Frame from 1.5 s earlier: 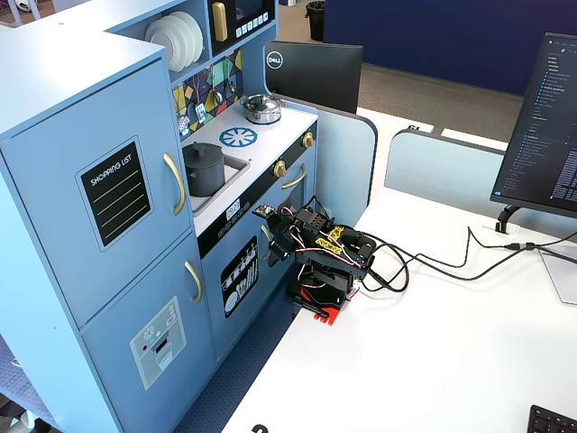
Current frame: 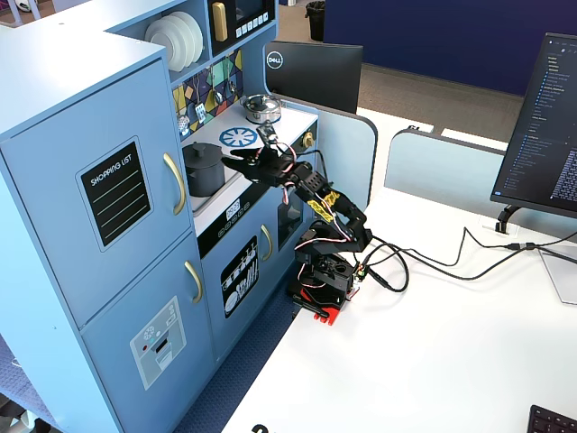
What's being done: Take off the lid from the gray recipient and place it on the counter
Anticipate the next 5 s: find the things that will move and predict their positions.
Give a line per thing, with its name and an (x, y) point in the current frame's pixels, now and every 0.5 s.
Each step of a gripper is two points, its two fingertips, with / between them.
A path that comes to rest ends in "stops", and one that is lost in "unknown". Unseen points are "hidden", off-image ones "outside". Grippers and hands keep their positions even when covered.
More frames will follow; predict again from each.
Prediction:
gray pot lid: (201, 154) (201, 154) (201, 154) (201, 151) (206, 139) (227, 139) (247, 140) (252, 142) (254, 145) stops
black robot gripper: (221, 159)/(230, 152) (202, 156)/(214, 147) (192, 157)/(203, 148) (191, 151)/(195, 145) (197, 136)/(202, 132) (219, 136)/(223, 132) (240, 135)/(244, 133) (243, 138)/(249, 134) (242, 141)/(250, 136) (241, 144)/(251, 138) (243, 135)/(259, 131)

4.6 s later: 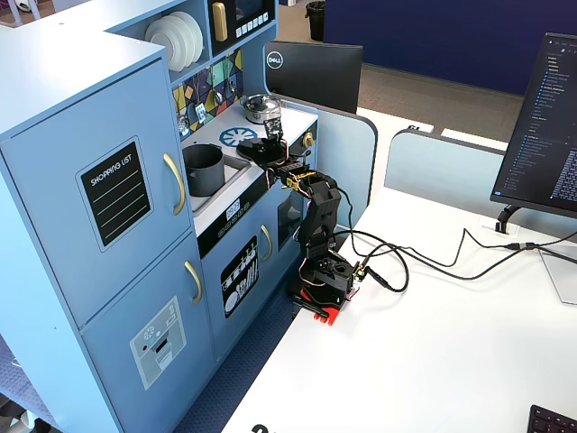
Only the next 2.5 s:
black robot gripper: (241, 144)/(252, 139) (243, 133)/(261, 129) (252, 207)/(263, 198) (258, 255)/(261, 250) (270, 267)/(271, 265) (270, 268)/(271, 266)

